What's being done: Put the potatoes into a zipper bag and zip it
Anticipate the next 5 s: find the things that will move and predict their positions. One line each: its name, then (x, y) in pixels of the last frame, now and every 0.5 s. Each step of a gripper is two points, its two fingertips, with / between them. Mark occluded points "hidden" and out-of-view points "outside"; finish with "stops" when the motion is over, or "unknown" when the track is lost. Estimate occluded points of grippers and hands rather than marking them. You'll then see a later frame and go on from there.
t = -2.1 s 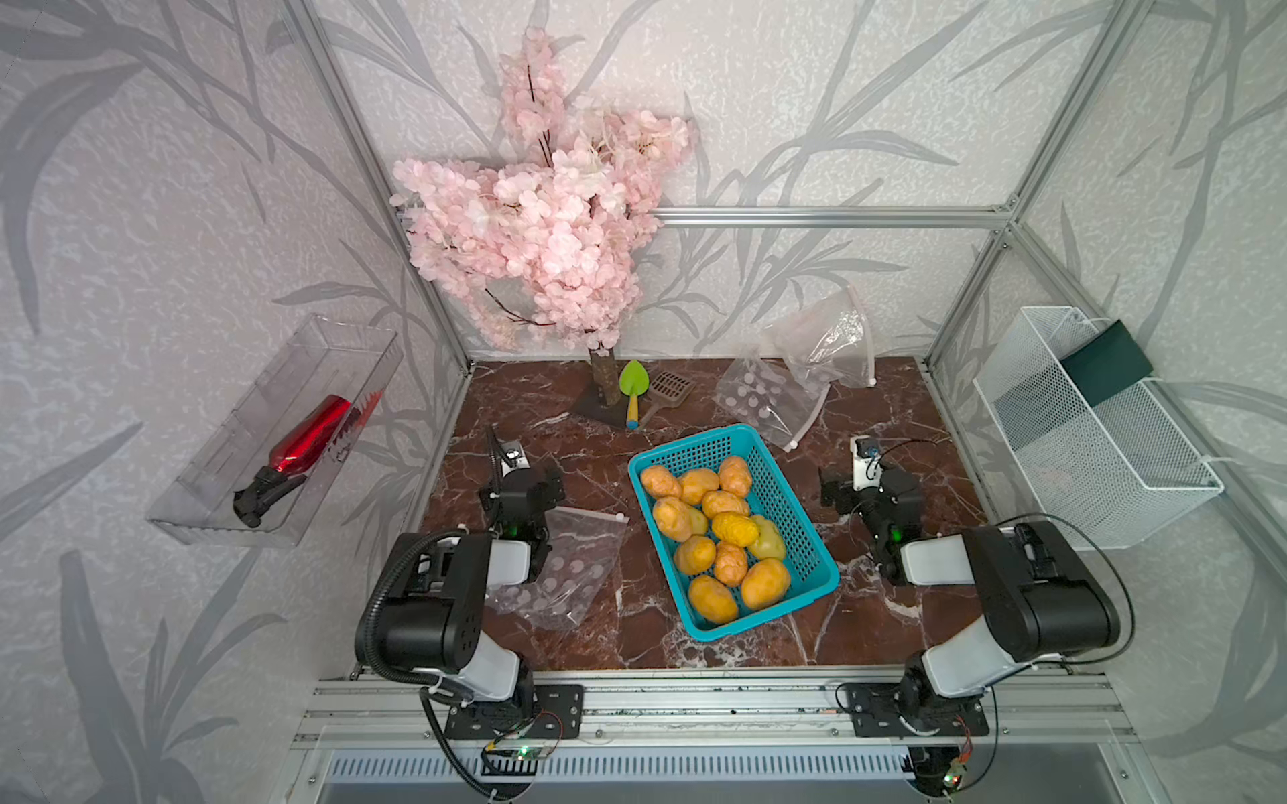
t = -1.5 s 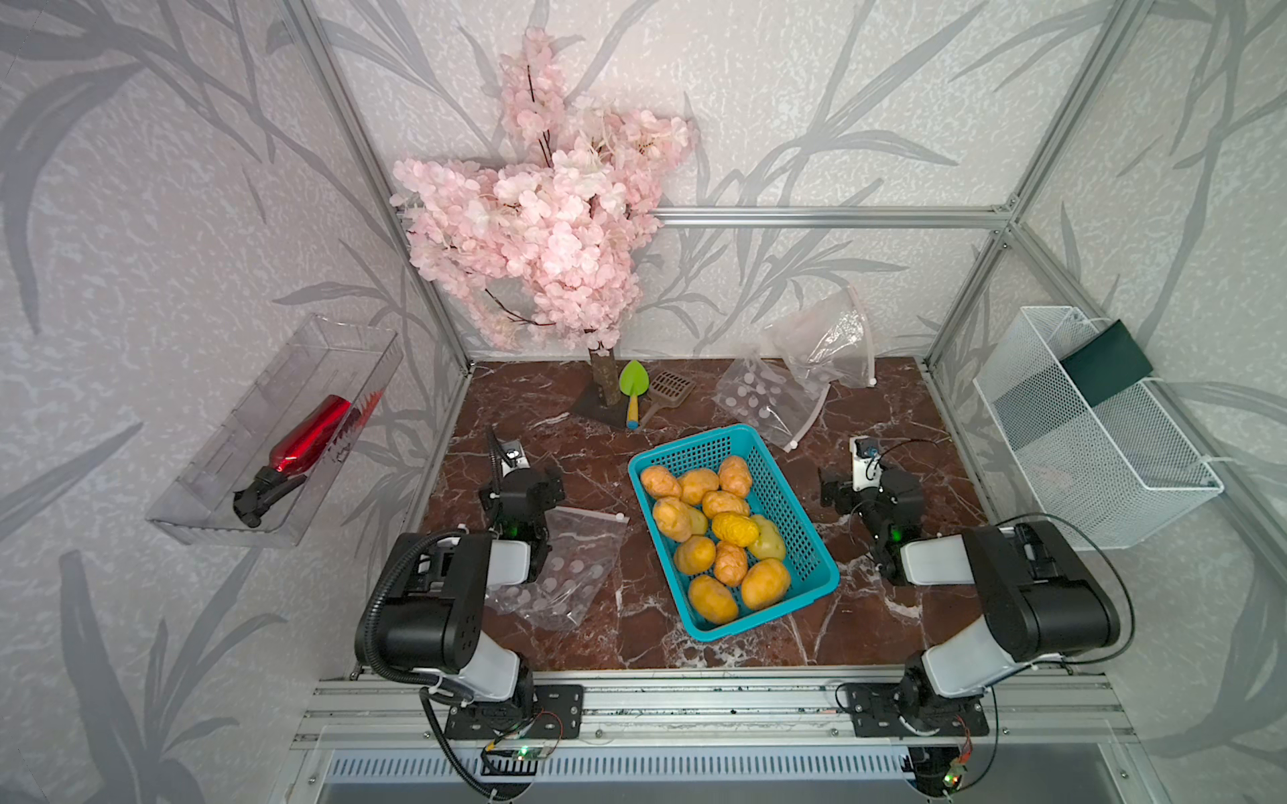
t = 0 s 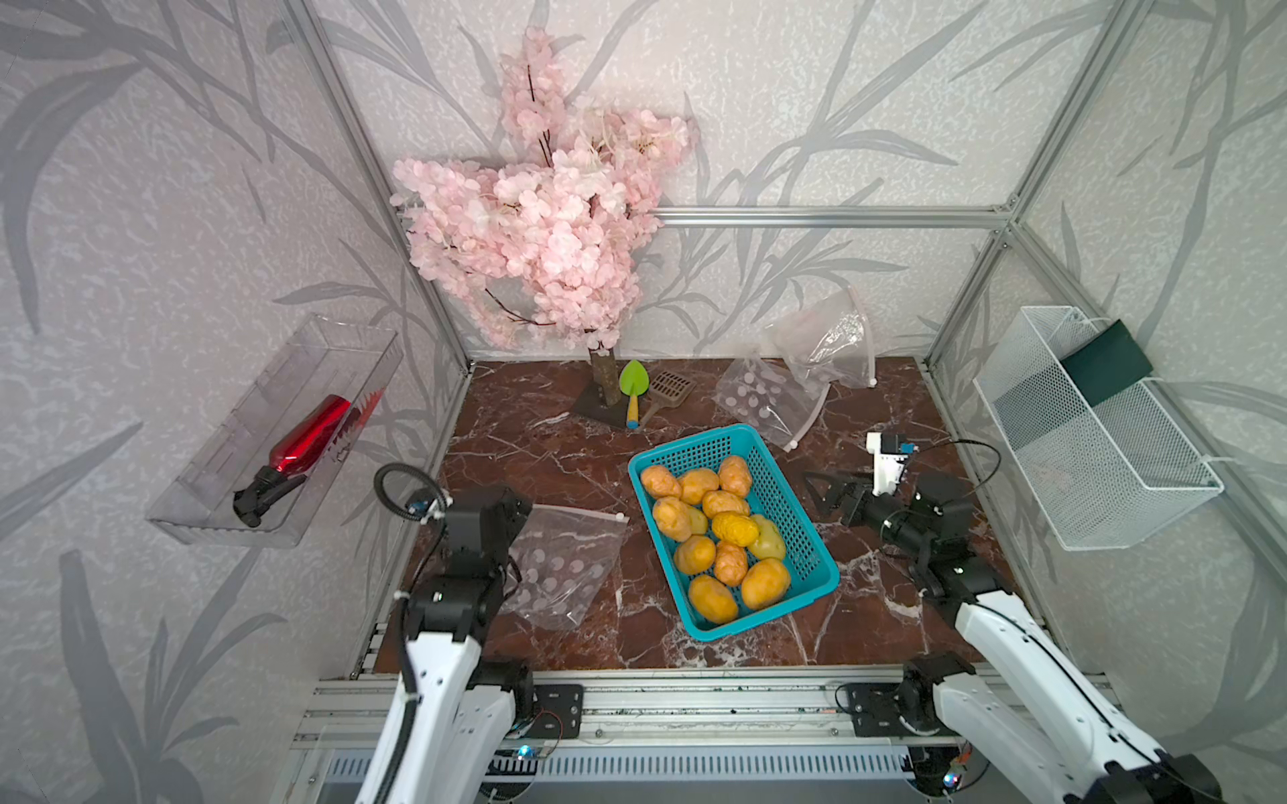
robot's left gripper: (481, 528)/(507, 489) (509, 532)/(536, 494) (530, 521)/(555, 490) (533, 522)/(559, 493) (548, 523)/(570, 502) (567, 509)/(568, 508) (569, 489)/(570, 487) (536, 517)/(567, 492) (558, 520)/(567, 513) (569, 507)/(570, 506) (555, 492)/(566, 483)
robot's right gripper: (804, 474)/(837, 473) (778, 485)/(816, 484) (771, 489)/(805, 485) (786, 495)/(797, 494) (794, 496)/(806, 495) (796, 496)/(808, 495) (801, 493)/(813, 492) (793, 498)/(813, 496) (791, 499)/(811, 497) (789, 499)/(809, 497) (775, 505)/(795, 501)

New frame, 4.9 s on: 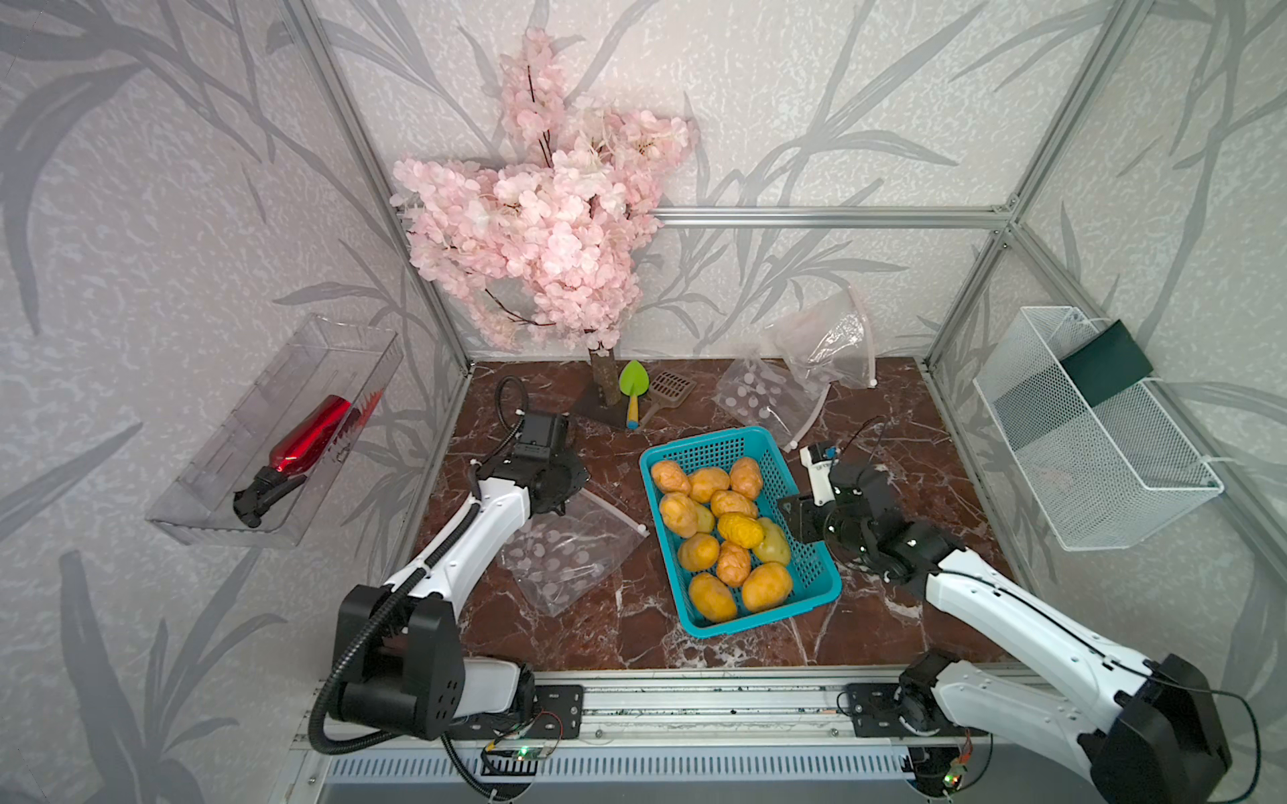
clear dotted zipper bag: (569, 547) (572, 540) (578, 531) (620, 486) (671, 433) (670, 457) (655, 502) (651, 511) (654, 511) (662, 511) (664, 524)
robot's left gripper: (569, 480)/(570, 479) (477, 567)/(514, 517) (525, 573)/(533, 560) (536, 487)/(537, 485) (638, 408)/(640, 407) (628, 512)/(630, 511) (602, 516)/(603, 515) (602, 518)/(603, 518) (602, 520)/(603, 519) (575, 538)/(603, 521) (594, 490)/(624, 472)
robot's right gripper: (778, 503)/(798, 500) (768, 509)/(791, 503) (766, 509)/(789, 503) (757, 509)/(782, 502) (771, 484)/(799, 480) (777, 482)/(799, 484) (722, 498)/(742, 493) (693, 487)/(713, 484) (693, 487)/(701, 486) (697, 481)/(698, 481) (686, 501)/(687, 500)

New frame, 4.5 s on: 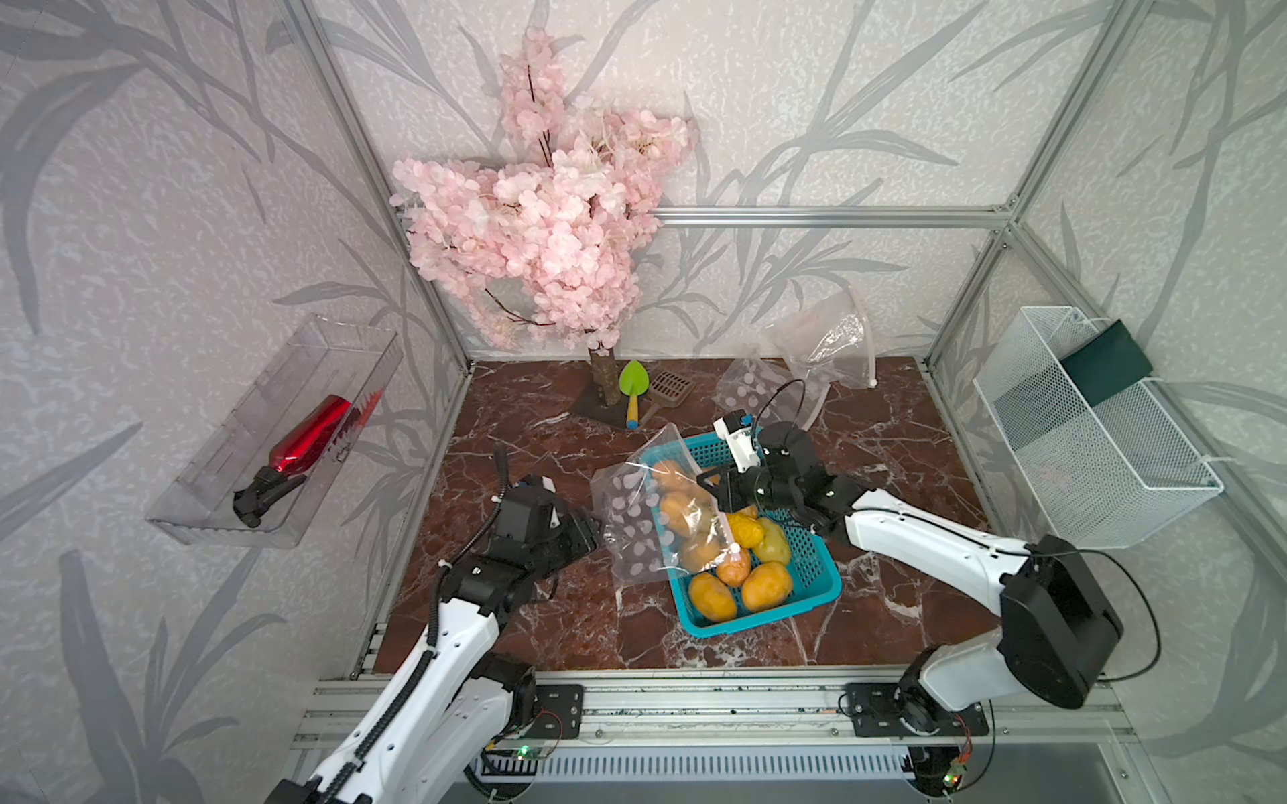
clear dotted zipper bag: (662, 511) (664, 524) (667, 537) (649, 539) (656, 516) (656, 513) (656, 514) (656, 515) (656, 510) (654, 504) (652, 492)
robot's left gripper: (576, 538)/(603, 521) (594, 490)/(623, 472) (652, 470)/(673, 459) (673, 462)/(674, 461) (697, 439)/(698, 439) stops
robot's right gripper: (697, 481)/(698, 481) (686, 501)/(687, 500) (684, 512)/(685, 510) (682, 526)/(698, 505) (703, 520)/(717, 506) (697, 526)/(705, 517) (694, 523)/(702, 515) (695, 525)/(702, 517) (689, 528)/(695, 521) (687, 527)/(692, 520) (677, 513)/(683, 507)

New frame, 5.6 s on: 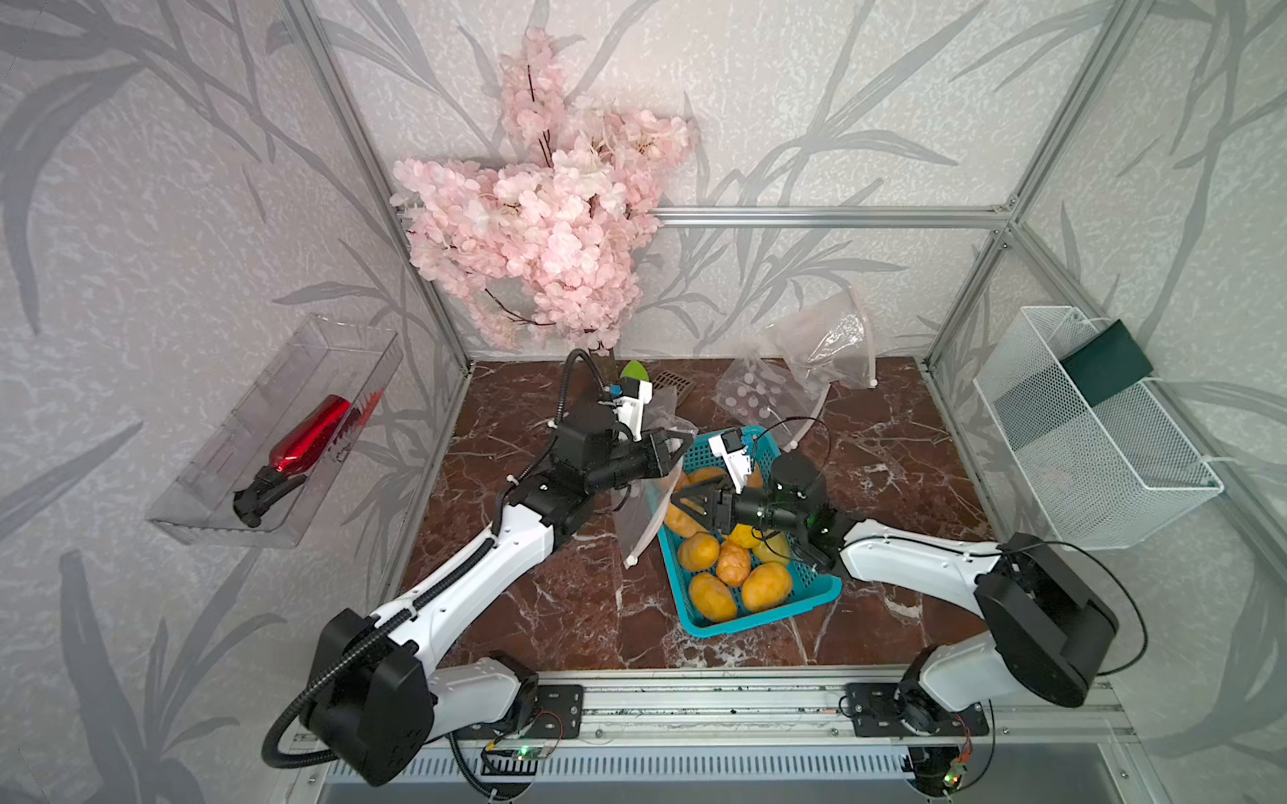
robot's left gripper: (691, 439)/(692, 439) (695, 445)/(696, 445) (632, 441)/(675, 436) (650, 512)/(684, 524) (677, 503)/(712, 520) (682, 503)/(704, 514) (685, 503)/(703, 513) (686, 502)/(699, 508) (682, 500)/(703, 510) (683, 500)/(701, 509) (688, 502)/(692, 504)
robot's right gripper: (672, 498)/(681, 491) (664, 485)/(672, 478) (691, 479)/(692, 479) (707, 475)/(708, 475) (706, 475)/(707, 475) (703, 474)/(704, 474) stops

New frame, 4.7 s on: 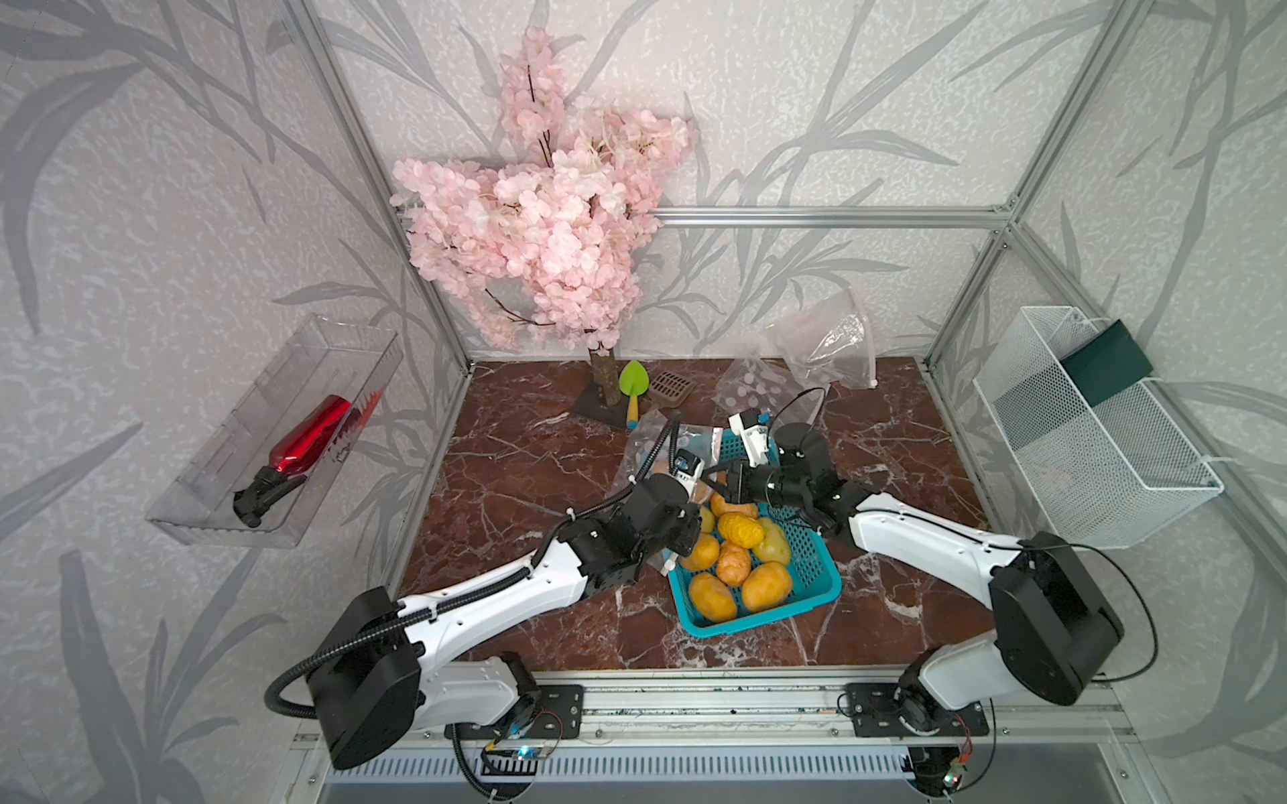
clear dotted zipper bag: (668, 488) (659, 485) (651, 483) (650, 486) (650, 488) (651, 488) (651, 486) (617, 506) (589, 523) (584, 522) (578, 521)
robot's left gripper: (687, 502)/(697, 507) (687, 500)/(688, 501) (686, 497)/(688, 498) (688, 495)/(690, 496) (688, 495)/(690, 496) (679, 492)/(682, 493) (674, 484)/(675, 484) (607, 459)/(609, 459) (545, 492)/(547, 491) (547, 499)/(549, 498) (562, 497)/(564, 496)
robot's right gripper: (699, 476)/(701, 476) (692, 478)/(708, 476) (700, 492)/(715, 488) (691, 487)/(703, 484) (688, 481)/(691, 481) (683, 479)/(684, 478) (683, 482)/(684, 481) (683, 500)/(684, 500) (647, 511)/(648, 511) (647, 528)/(661, 520) (669, 521)/(704, 497)

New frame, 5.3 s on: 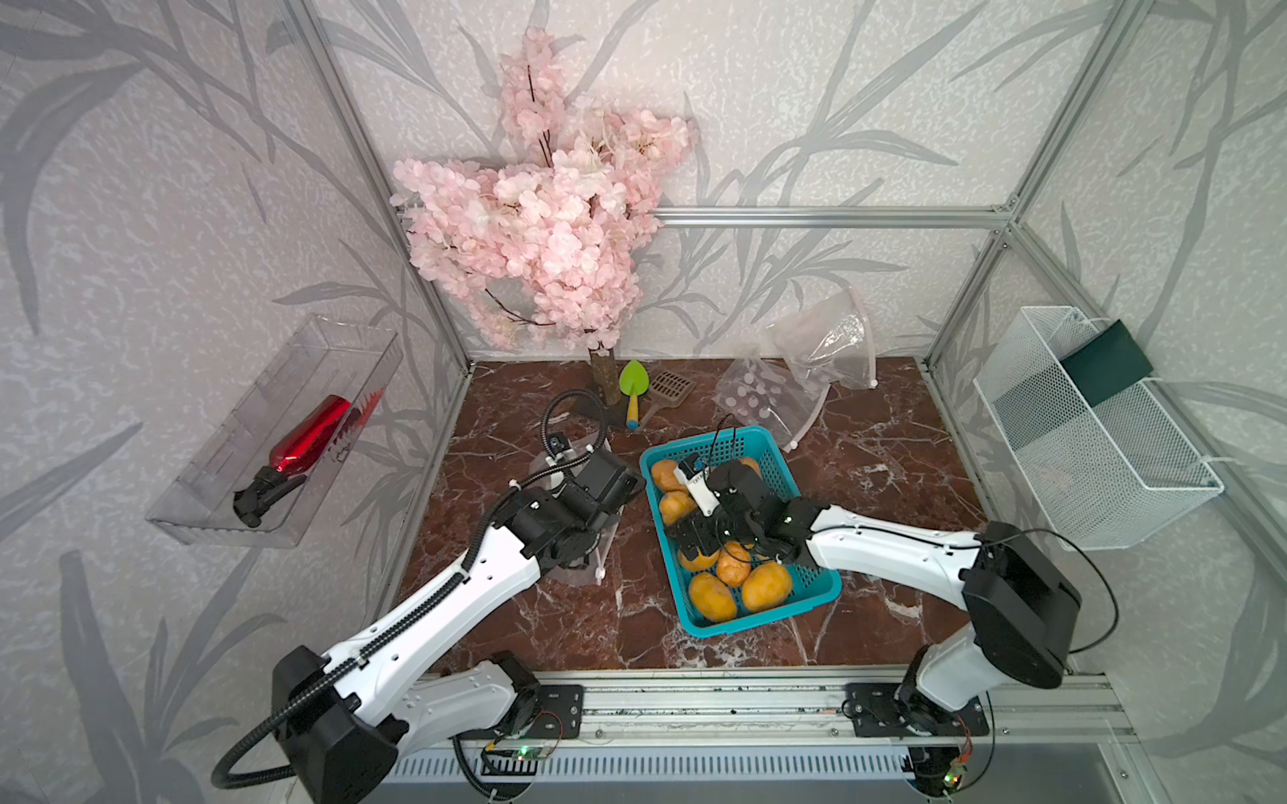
clear dotted zipper bag: (575, 521) (578, 517) (584, 513) (596, 511) (603, 511) (607, 512) (611, 513) (618, 511) (616, 504) (609, 504) (605, 515)
yellow-orange potato: (678, 515) (679, 510) (678, 505) (687, 496) (682, 489) (672, 483) (662, 476) (664, 482) (662, 491) (654, 498) (647, 505)
robot's left gripper: (580, 498)/(582, 497) (589, 497)/(591, 496) (594, 499)/(596, 498) (609, 498)/(611, 498) (628, 499)/(629, 499) (630, 498)/(631, 498) (641, 500)/(642, 500) (646, 485)/(648, 485) (649, 476)/(651, 475) (631, 476)/(633, 475) (601, 481)/(602, 480)
robot's right gripper: (666, 533)/(699, 507) (668, 516)/(696, 499) (667, 507)/(690, 495) (682, 503)/(704, 491) (657, 499)/(672, 492) (641, 493)/(655, 490) (656, 473)/(667, 473) (657, 469)/(670, 471) (642, 503)/(661, 494) (627, 502)/(648, 486) (625, 505)/(660, 476)

